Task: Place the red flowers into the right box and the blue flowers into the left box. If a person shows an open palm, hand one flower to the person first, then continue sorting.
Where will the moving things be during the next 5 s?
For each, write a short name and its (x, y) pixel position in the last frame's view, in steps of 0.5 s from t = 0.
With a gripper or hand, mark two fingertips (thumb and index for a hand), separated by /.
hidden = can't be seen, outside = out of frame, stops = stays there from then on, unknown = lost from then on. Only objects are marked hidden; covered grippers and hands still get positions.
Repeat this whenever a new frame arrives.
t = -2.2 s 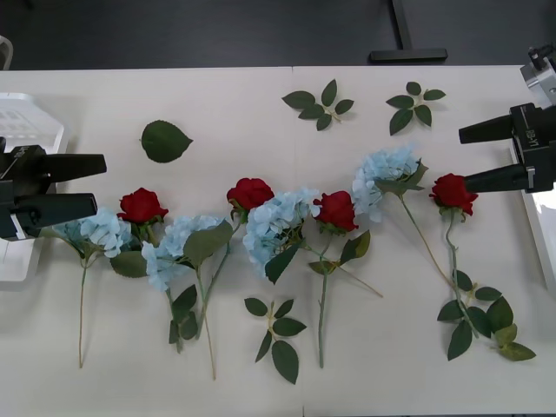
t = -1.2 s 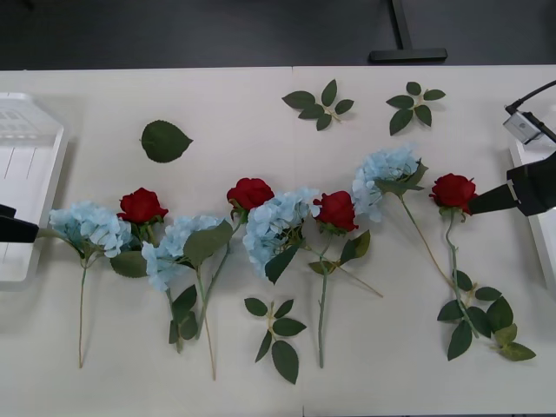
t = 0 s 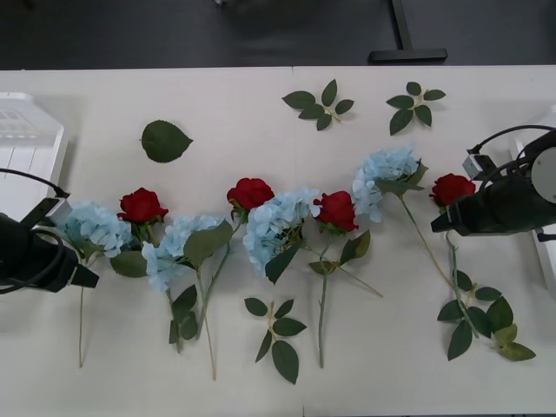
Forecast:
blue hydrangea: (88, 259) (88, 259) (88, 259) (88, 261) (90, 260) (53, 214) hidden hidden hidden hidden hidden
robot's left gripper: (94, 281)/(50, 276) (109, 278)/(67, 272) (110, 281)/(69, 274) (103, 284)/(78, 279) (89, 283)/(89, 283) (51, 242)/(51, 242) outside outside outside outside (47, 202)/outside
robot's right gripper: (435, 226)/(477, 226) (423, 229)/(465, 231) (424, 225)/(467, 228) (423, 226)/(462, 228) (443, 226)/(446, 227) (440, 225)/(441, 225) (498, 180)/(498, 180) outside outside outside outside

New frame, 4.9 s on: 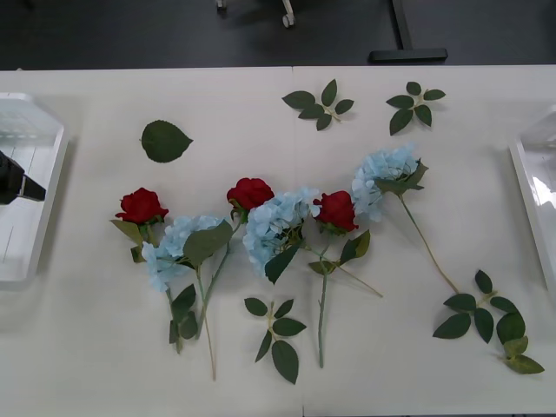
red rose: (151, 248) (151, 248) (151, 248) (151, 248) (151, 248) (149, 248) (147, 249) (147, 231) (146, 187) (163, 131) (226, 96)
blue hydrangea: (400, 198) (400, 198) (400, 198) (400, 198) (398, 199) (395, 200) (392, 202) (398, 184) (404, 153) (418, 152) (446, 179)
small three-leaf sprig: (182, 317) (182, 317) (182, 317) (182, 317) (179, 318) (170, 321) (162, 323) stops
robot's left gripper: (40, 196)/outside (106, 220)/(55, 233) (134, 230)/(84, 239) (163, 224)/(116, 232) (172, 231)/(126, 238) (172, 235)/(128, 243) (158, 237)/(152, 238) (155, 232)/(155, 232) (149, 178)/(149, 178) (160, 123)/(160, 123) (232, 81)/(231, 81)
robot's right gripper: outside (528, 165)/outside (482, 193)/(521, 175) (424, 226)/(456, 207) (396, 231)/(428, 210) (390, 232)/(420, 211) (397, 222)/(400, 220) (409, 202)/(410, 202) (399, 169)/(399, 169) (424, 181)/(424, 181) (451, 200)/(452, 200)

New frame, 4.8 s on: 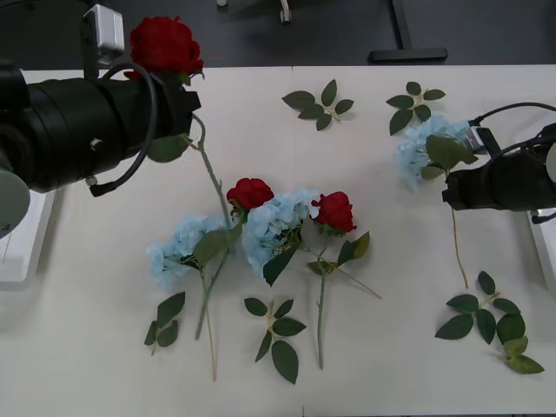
red rose: (188, 106) (277, 81) (328, 56) (337, 51) (337, 51) (337, 51) (337, 51) (336, 51) (345, 40) (379, 19) (403, 6)
human hand: outside outside outside outside outside outside outside (246, 48)/(265, 78) (236, 58)/(264, 101) (232, 60)/(263, 108) (285, 35)/(308, 51)
robot's left gripper: (194, 99)/(193, 99) (289, 66)/(288, 66) (328, 29)/(328, 29) (337, 26)/(337, 26) (337, 26)/(337, 26) (337, 26)/(337, 27) (337, 26)/(337, 27) (346, 19)/(329, 34) (361, 5)/(317, 44) stops
robot's right gripper: (445, 195)/(445, 195) (448, 200)/(460, 201) (451, 199)/(484, 194) (429, 150)/(445, 147) (407, 114)/(416, 107) (390, 153)/(393, 138) (383, 157)/(384, 153) (384, 157)/(384, 156) (385, 157)/(386, 157) (402, 112)/(402, 111) (405, 35)/(406, 35)

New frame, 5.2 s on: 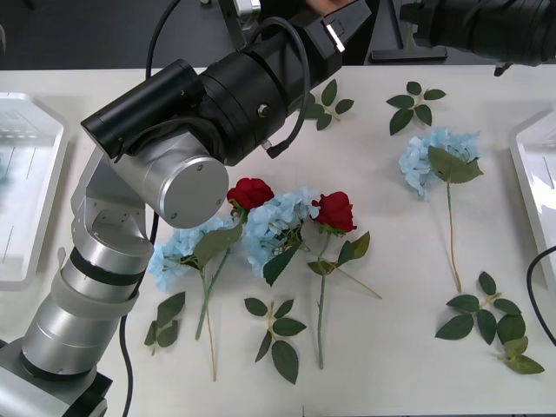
blue hydrangea: (442, 184) (442, 184) (442, 184) (442, 184) (442, 184) (442, 184) (442, 184) (442, 184) (442, 184) (442, 184) (442, 171)
human hand: (320, 19)/(339, 16) outside outside outside outside (276, 10)/(280, 17) (294, 13)/(313, 17) outside outside outside outside
robot's left gripper: (361, 5)/(318, 45) (361, 5)/(318, 45) (361, 5)/(318, 45) (361, 5)/(318, 45) (361, 5)/(318, 45) (361, 5)/(318, 45) (329, 53)/(280, 81) (242, 233)/(197, 237) (195, 290)/(146, 277) (197, 311)/(148, 298) (228, 309)/(181, 296)
robot's right gripper: (402, 9)/(403, 9) outside outside outside (378, 1)/outside (416, 98)/(445, 66) (465, 183)/(489, 166) (468, 198)/(507, 194) (424, 209)/(465, 202) (409, 206)/(450, 199) (425, 205)/(438, 203)

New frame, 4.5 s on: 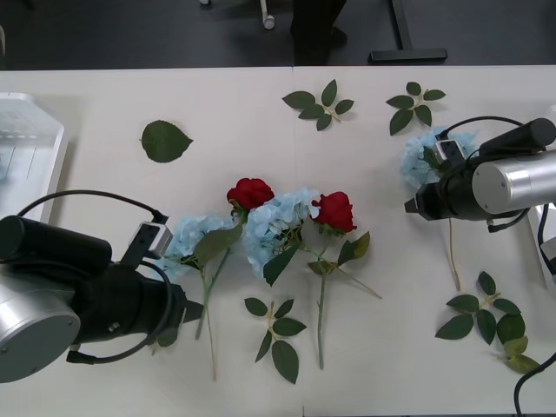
blue hydrangea: (442, 184) (442, 171) (442, 157) (442, 143) (415, 104) (388, 65) (349, 64) (330, 58) (323, 61) (317, 66) (311, 68)
blue hydrangea: (195, 270) (200, 270) (204, 271) (209, 271) (138, 225) (67, 179) (0, 156) (1, 174) (7, 193) stops
robot's left gripper: (197, 311)/(148, 298) (228, 309)/(181, 296) (236, 300)/(193, 289) (216, 292)/(212, 291) (196, 274)/(196, 274) (56, 204)/(55, 204) outside outside (33, 183)/outside (124, 186)/(106, 176) (238, 231)/(213, 207)
robot's right gripper: (409, 206)/(450, 199) (425, 205)/(438, 203) (431, 205)/(431, 205) (440, 169)/(440, 169) (419, 116)/(419, 115) (372, 104)/(372, 103) (324, 106)/(324, 106) (307, 103)/(307, 103) (302, 106)/(302, 106) (296, 111)/(296, 111) (290, 116)/(290, 116)

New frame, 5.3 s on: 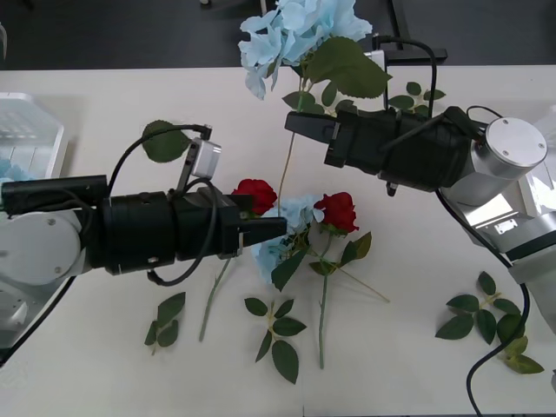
blue hydrangea: (308, 68) (307, 66) (306, 66) (306, 62) (297, 49) (230, 32) (115, 20) (4, 17) hidden hidden hidden
robot's left gripper: (284, 223)/(257, 202) (312, 221)/(285, 203) (303, 208)/(302, 208) (301, 205)/(301, 205) (300, 195)/(300, 195) (266, 172)/(265, 172) (93, 135)/(92, 135) outside outside outside outside
robot's right gripper: (285, 117)/(285, 117) (284, 118)/(284, 117) (284, 118)/(284, 118) (282, 119)/(286, 115) (279, 121)/(291, 112) (331, 191)/(342, 165) (381, 218)/(393, 186) (411, 228)/(423, 194) (421, 229)/(433, 194) (473, 221)/(475, 176) (498, 218)/(502, 178)

